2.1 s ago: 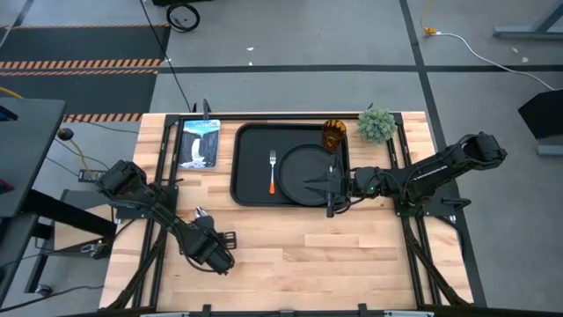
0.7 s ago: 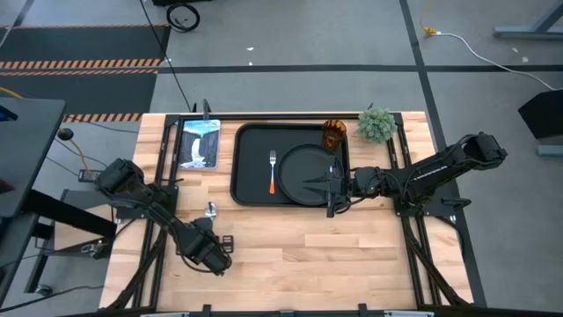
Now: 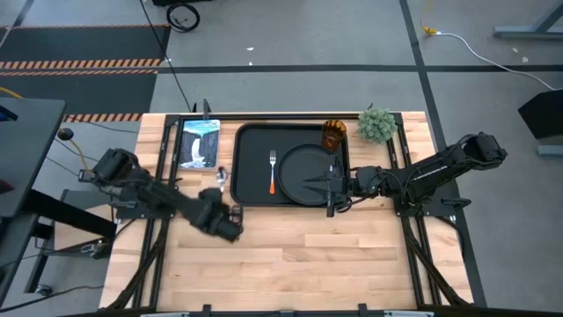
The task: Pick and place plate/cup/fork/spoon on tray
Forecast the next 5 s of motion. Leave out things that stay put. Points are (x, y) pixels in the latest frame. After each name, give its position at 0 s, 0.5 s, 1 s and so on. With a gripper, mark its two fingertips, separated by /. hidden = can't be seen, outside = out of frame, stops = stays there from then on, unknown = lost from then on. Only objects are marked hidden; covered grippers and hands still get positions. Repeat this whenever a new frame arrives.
spoon with orange handle: (220, 192) (238, 176) (253, 164) stops
robot's left gripper: (219, 210)/(223, 210) (242, 180)/(246, 180) (250, 182)/(253, 182) (248, 182)/(256, 182) (257, 175)/(265, 178) (261, 165)/(266, 172) (256, 161)/(259, 169) (255, 167)/(257, 176) (254, 169)/(257, 178) (245, 165)/(248, 174) (231, 164)/(232, 172)
robot's right gripper: (303, 186)/(303, 182) (303, 187)/(303, 183) (303, 188)/(303, 184) (303, 189)/(303, 185) (308, 184)/(308, 179) (317, 177)/(317, 172) (324, 174)/(324, 169) (330, 173)/(331, 169) (332, 173)/(333, 169) (335, 173)/(335, 170) (338, 171)/(338, 167)

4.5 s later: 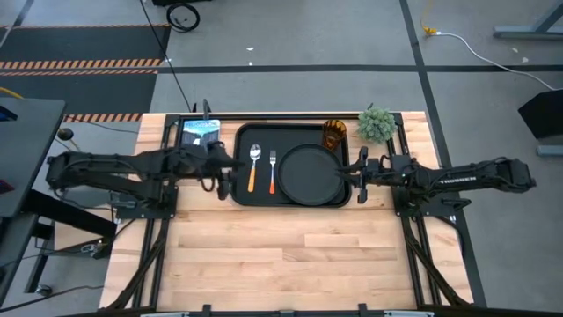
robot's left gripper: (245, 165)/(248, 174) (231, 164)/(232, 172) (225, 169)/(226, 176) (226, 172)/(227, 179) (224, 171)/(224, 177) (218, 170)/(218, 172) (216, 170)/(216, 170) (218, 175)/(218, 175) (216, 174)/(216, 174) (218, 176)/(218, 176) (219, 180)/(219, 180)
robot's right gripper: (335, 173)/(335, 170) (338, 171)/(338, 167) (338, 171)/(338, 167) (338, 176)/(338, 172) (342, 175)/(342, 171) (351, 173)/(350, 169) (357, 173)/(356, 168) (354, 175)/(353, 171) (356, 176)/(355, 171) (354, 177)/(353, 173) (351, 179)/(350, 175)

